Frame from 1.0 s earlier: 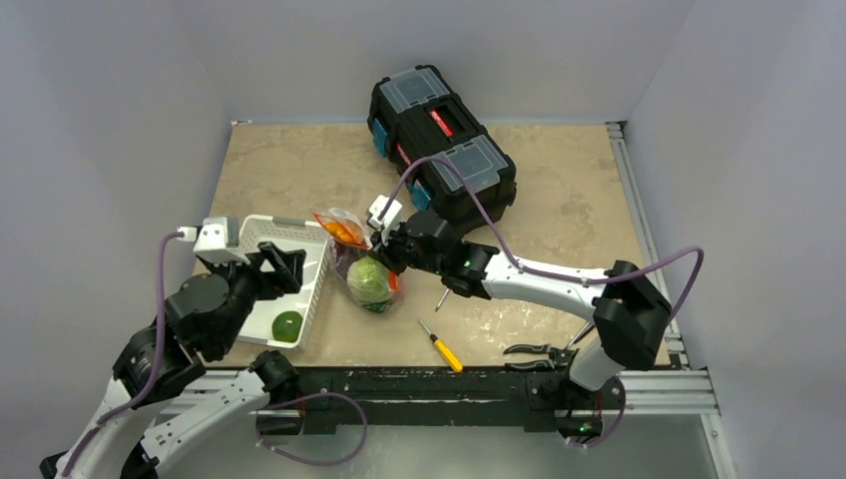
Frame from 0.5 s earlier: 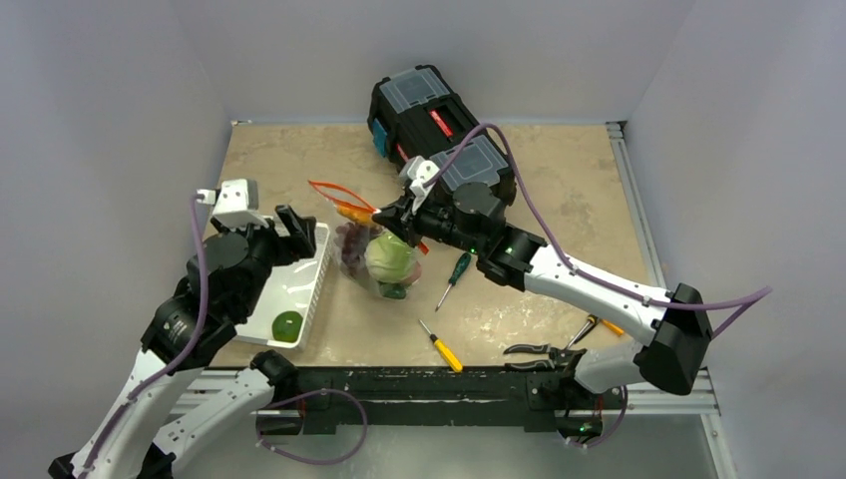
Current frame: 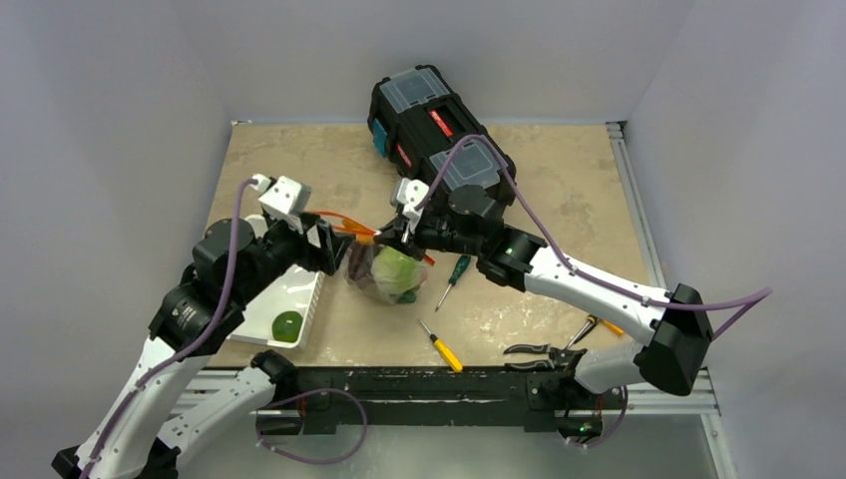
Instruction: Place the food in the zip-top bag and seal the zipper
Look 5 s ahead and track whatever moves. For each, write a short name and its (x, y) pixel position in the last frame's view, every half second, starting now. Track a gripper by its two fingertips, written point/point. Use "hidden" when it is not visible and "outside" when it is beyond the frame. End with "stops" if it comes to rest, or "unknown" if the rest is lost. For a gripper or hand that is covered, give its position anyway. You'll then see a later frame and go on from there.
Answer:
clear zip-top bag of food with orange zipper: (383, 263) (389, 288) (387, 293) (385, 296) (379, 299) (377, 298) (376, 296) (375, 295) (379, 297) stops
robot's left gripper: (319, 216)/(353, 233) (363, 235)/(374, 279) (363, 253)/(370, 284) (364, 265)/(367, 276) (364, 276)/(364, 278) (363, 280)/(363, 281) (363, 275)/(364, 276) (359, 271)/(359, 273) (368, 249)/(381, 282) (385, 245)/(392, 268) (382, 255)/(387, 273)
robot's right gripper: (375, 236)/(376, 233) (378, 262)/(378, 259) (380, 266)/(380, 263) (380, 268)/(380, 265) (382, 272)/(388, 240) (384, 280)/(390, 245) (383, 281)/(389, 251) (383, 266)/(383, 264) (384, 271)/(384, 269) stops

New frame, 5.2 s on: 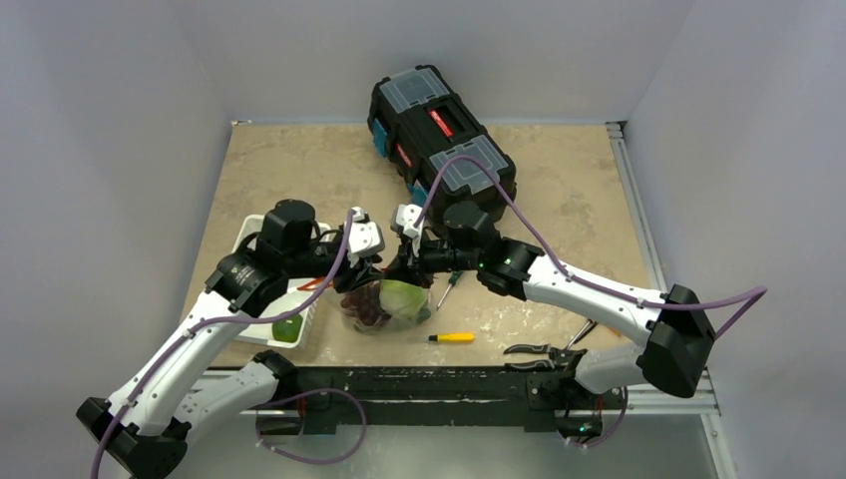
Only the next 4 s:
clear zip-top bag of food with orange zipper: (382, 300) (383, 299) (387, 289) (389, 282) (386, 275) (383, 260) (387, 246) stops
robot's left gripper: (381, 260)/(385, 273) (381, 265)/(382, 269) (355, 270)/(356, 273) (333, 287)/(335, 290) (315, 280)/(328, 301) (281, 259)/(314, 289) (276, 264)/(310, 293) (268, 260)/(307, 287) (230, 247)/(280, 264)
robot's right gripper: (383, 274)/(384, 272) (383, 273)/(384, 271) (391, 256)/(392, 254) (398, 244)/(399, 242) (395, 243)/(397, 242) (380, 218)/(381, 216) (381, 214)/(399, 202) (374, 192)/(412, 169) (453, 170)/(504, 153)

